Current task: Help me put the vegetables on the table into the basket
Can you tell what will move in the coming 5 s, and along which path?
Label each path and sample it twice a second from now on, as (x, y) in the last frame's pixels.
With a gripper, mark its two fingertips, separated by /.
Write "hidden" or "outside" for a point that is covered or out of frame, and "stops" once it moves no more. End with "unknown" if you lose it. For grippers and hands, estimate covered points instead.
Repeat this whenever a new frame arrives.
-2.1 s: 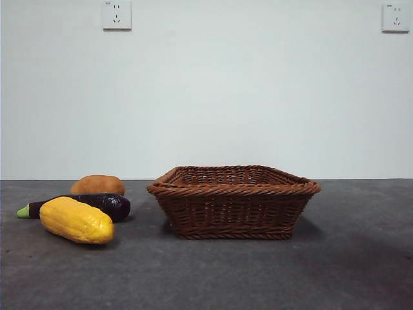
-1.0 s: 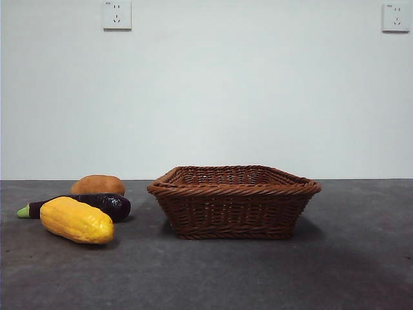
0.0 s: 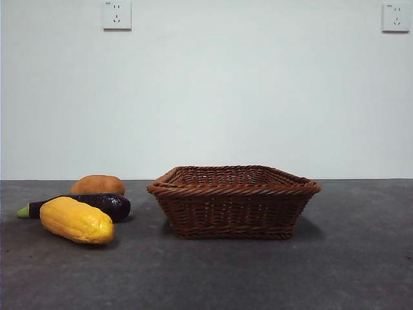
brown wicker basket: (234, 201) (234, 201) (234, 201) (234, 201) (234, 201) (238, 200) (256, 159) (296, 14) (312, 5) (312, 4) (309, 24)
yellow corn cob: (76, 220) (76, 220) (76, 220) (76, 220) (76, 220) (76, 220) (76, 220) (76, 220) (76, 220) (75, 219) (73, 171)
left gripper: outside outside outside outside (41, 6)/(0, 32) (39, 21)/(0, 51) (44, 62)/(3, 96) (92, 144)/(20, 177) (114, 196)/(42, 222) (96, 211)/(47, 227) (93, 167)/(54, 166)
right gripper: outside outside outside (275, 89)/(322, 116) (257, 158)/(305, 174) (263, 181)/(292, 187) (274, 178)/(283, 177) outside outside outside outside

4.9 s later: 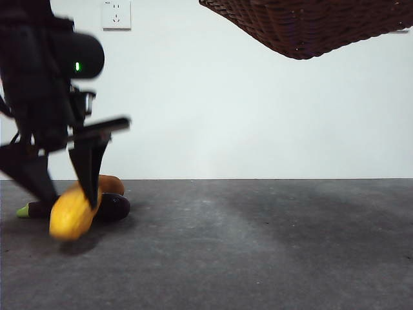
brown wicker basket: (312, 6) (297, 93) (258, 156) (254, 160) (261, 165) (269, 164) (288, 132) (288, 124) (287, 123) (290, 127) (263, 158)
yellow corn cob: (75, 210) (70, 24) (209, 61) (250, 145) (260, 161) (283, 158) (317, 128) (315, 125) (314, 125) (316, 129) (263, 158)
brown potato: (97, 188) (97, 188) (97, 188) (97, 188) (97, 188) (97, 188) (97, 188) (97, 188) (94, 188) (98, 113) (166, 16)
left gripper: (94, 207)/(57, 205) (90, 16)/(47, 18) (227, 54)/(193, 64) (260, 142)/(222, 152) (174, 37)/(145, 26) (91, 84)/(65, 79) (94, 158)/(77, 153) (99, 176)/(89, 172) (102, 196)/(94, 189) (112, 116)/(90, 114) (175, 4)/(152, 16)
right gripper: outside (315, 66)/(325, 64) (271, 117)/(283, 114) (265, 120)/(278, 116) (272, 123)/(285, 119) (281, 120)/(293, 116) (304, 93)/(317, 90) (303, 87)/(315, 83) (301, 87)/(314, 83) (305, 89)/(317, 86) (276, 125)/(288, 121)

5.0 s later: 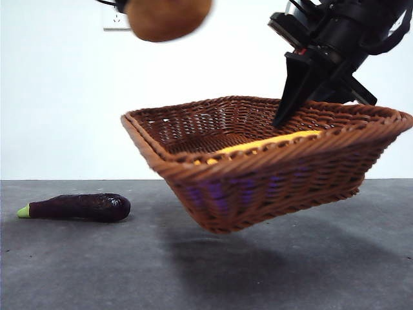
brown wicker basket: (262, 159) (261, 159) (260, 155) (277, 113) (299, 78) (303, 65) (303, 58) (305, 60) (300, 77) (265, 110) (233, 130)
yellow corn cob: (261, 159) (261, 156) (259, 154) (277, 111) (305, 84) hidden hidden hidden (313, 81) (282, 105) (247, 126)
brown potato: (168, 12) (244, 117) (230, 129) (247, 87) (278, 56) (286, 43) (287, 37) (289, 38) hidden hidden (205, 102)
purple eggplant: (76, 208) (76, 208) (76, 208) (76, 208) (76, 208) (76, 208) (71, 208) (66, 192) (53, 75) hidden (164, 80)
left gripper: (177, 0)/(155, 12) (264, 116)/(224, 123) (252, 117)/(197, 129) (124, 52)/(96, 71) (89, 88)/(75, 105) (98, 163)/(86, 170) (100, 204)/(89, 201) (97, 193)/(87, 188) outside outside (195, 85)/(201, 76)
right gripper: (275, 126)/(287, 122) (279, 123)/(290, 119) (276, 119)/(287, 115) (295, 84)/(306, 82) (321, 52)/(332, 51) (326, 41)/(337, 39) (327, 36)/(337, 34) (329, 36)/(339, 34) (322, 53)/(333, 51) (282, 87)/(293, 86) (247, 101)/(259, 99)

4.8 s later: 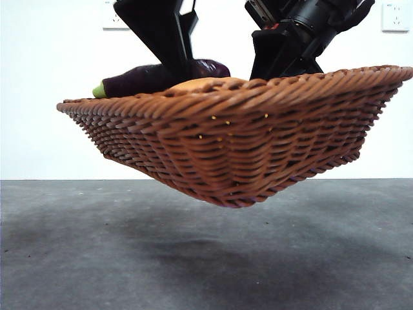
brown wicker basket: (236, 132) (227, 127) (226, 130) (258, 134) (327, 165) (348, 203) (340, 206) stops
yellow corn cob: (248, 129) (244, 121) hidden hidden (323, 159) hidden hidden hidden hidden hidden hidden
brown potato: (208, 105) (200, 97) (196, 104) (224, 112) (297, 150) (324, 187) (317, 188) stops
purple eggplant: (164, 80) hidden hidden hidden (301, 154) (337, 192) (326, 194) stops
left gripper: (187, 83)/(191, 74) (208, 89)/(217, 81) outside outside outside outside outside outside outside outside outside
right gripper: (248, 103)/(260, 101) (246, 98)/(257, 96) (245, 101)/(256, 99) (276, 105)/(285, 103) (340, 143)/(349, 140) (375, 187)/(383, 185) (365, 191)/(381, 190) (362, 141)/(397, 154) outside outside outside

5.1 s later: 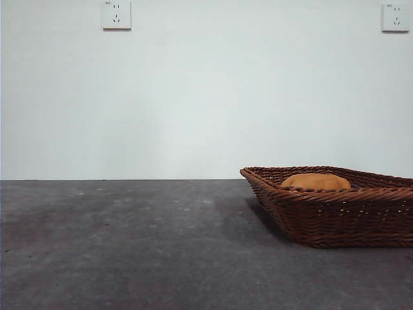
right gripper: outside outside (406, 35)/(412, 51) (396, 30)/(412, 47) (396, 30)/(412, 46) (396, 30)/(412, 47) outside outside outside outside outside

